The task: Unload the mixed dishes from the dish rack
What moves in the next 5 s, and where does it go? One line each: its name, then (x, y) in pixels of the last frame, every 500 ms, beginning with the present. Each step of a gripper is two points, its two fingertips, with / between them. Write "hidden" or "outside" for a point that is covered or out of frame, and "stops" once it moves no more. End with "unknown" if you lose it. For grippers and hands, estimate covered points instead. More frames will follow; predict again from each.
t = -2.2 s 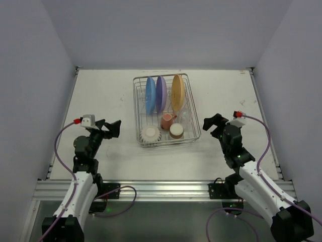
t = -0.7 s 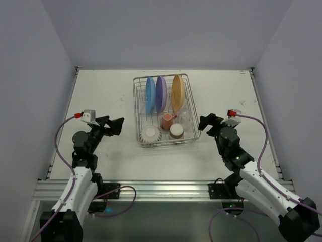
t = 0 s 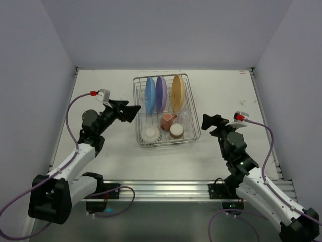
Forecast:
blue plate: (150, 95) (150, 95) (150, 95) (150, 95) (151, 95) (153, 89) (150, 81) (127, 83) (106, 90) (101, 100) (98, 101)
robot's left gripper: (129, 101)/(140, 106) (139, 87)/(150, 90) (149, 90)/(156, 91) (151, 89)/(156, 90) (154, 89)/(155, 89) (154, 89)/(155, 89) (152, 79)/(152, 79) (133, 73)/(133, 73) (114, 82)/(114, 82) (113, 94)/(113, 94) (110, 90)/(110, 90)
robot's right gripper: (204, 115)/(219, 119) (195, 118)/(210, 119) stops

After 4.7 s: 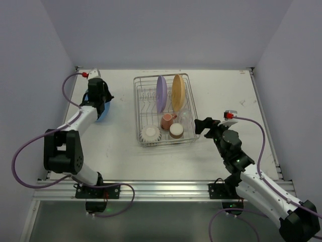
robot's left gripper: (109, 93)/(109, 93) (114, 92)/(114, 92) (116, 95)/(116, 95) (116, 97)/(116, 97) (116, 97)/(120, 98) (111, 94)/(126, 94) (106, 99)/(123, 97) (106, 89)/(123, 86) (118, 87)/(133, 88) (139, 89)/(151, 92) (154, 90)/(164, 93)

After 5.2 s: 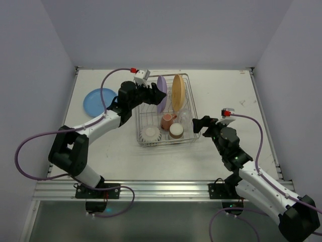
purple plate: (161, 94) (162, 94) (162, 94) (160, 91) (155, 83) (146, 80) (119, 84) (109, 88) (104, 92) (99, 96) (98, 99)
robot's left gripper: (157, 91)/(166, 94) (161, 91)/(169, 93) (165, 92)/(166, 92) (166, 93)/(166, 93) (165, 86)/(165, 86) (159, 82)/(159, 82) (130, 75)/(130, 75) (116, 84)/(116, 84) (115, 90)/(115, 90) (114, 91)/(114, 91) (114, 93)/(114, 93)

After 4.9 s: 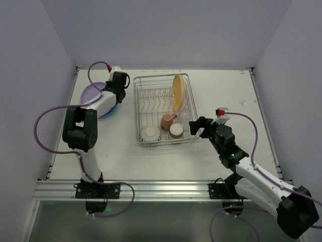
robot's left gripper: (114, 93)/(114, 93) (118, 93)/(118, 93) (118, 95)/(119, 95) (113, 96)/(125, 95) (121, 86)/(137, 87) (153, 90)/(166, 95) (170, 95)/(181, 99) (178, 89)/(189, 94) (178, 89)/(190, 94) (180, 89)/(190, 93) (184, 91)/(188, 93)
robot's right gripper: (190, 122)/(205, 123) (190, 122)/(205, 123) (190, 121)/(205, 122) (190, 121)/(205, 122) (190, 121)/(205, 121) (190, 121)/(205, 121) (191, 121)/(206, 122) (200, 118)/(211, 121) (204, 117)/(211, 119) (201, 116)/(214, 121) (201, 116)/(214, 121)

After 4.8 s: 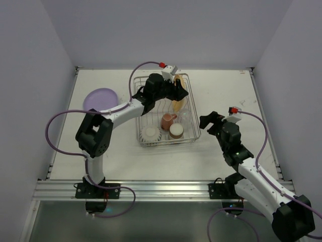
yellow plate: (178, 93) (178, 93) (178, 93) (178, 93) (179, 93) (173, 85) (159, 78) (129, 80) (101, 84) (99, 89) (96, 93)
robot's left gripper: (182, 90)/(189, 93) (184, 92)/(188, 93) (184, 92)/(187, 93) (185, 92)/(186, 93) (184, 93)/(185, 94) (176, 85)/(176, 85) (167, 80)/(167, 80) (140, 80)/(140, 80) (119, 83)/(119, 83) (119, 90)/(119, 89) (116, 89)/(116, 89)

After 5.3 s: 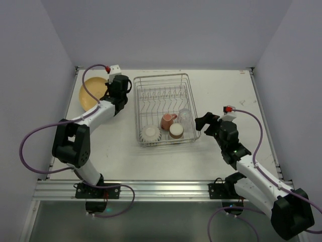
yellow plate: (95, 95) (98, 97) (99, 101) stops
robot's left gripper: (114, 90)/(114, 90) (115, 93)/(115, 92) (113, 94)/(116, 93) (112, 93)/(120, 91) (116, 95)/(129, 93) (121, 108)/(137, 107) (121, 112)/(136, 112) stops
robot's right gripper: (196, 119)/(210, 122) (196, 119)/(210, 122) (196, 119)/(210, 122) (196, 118)/(209, 121) (192, 120)/(206, 122) (189, 118)/(203, 119) (175, 108)/(192, 109) (177, 115)/(194, 118) (178, 115)/(194, 119) (178, 113)/(190, 118) (176, 113)/(190, 118)

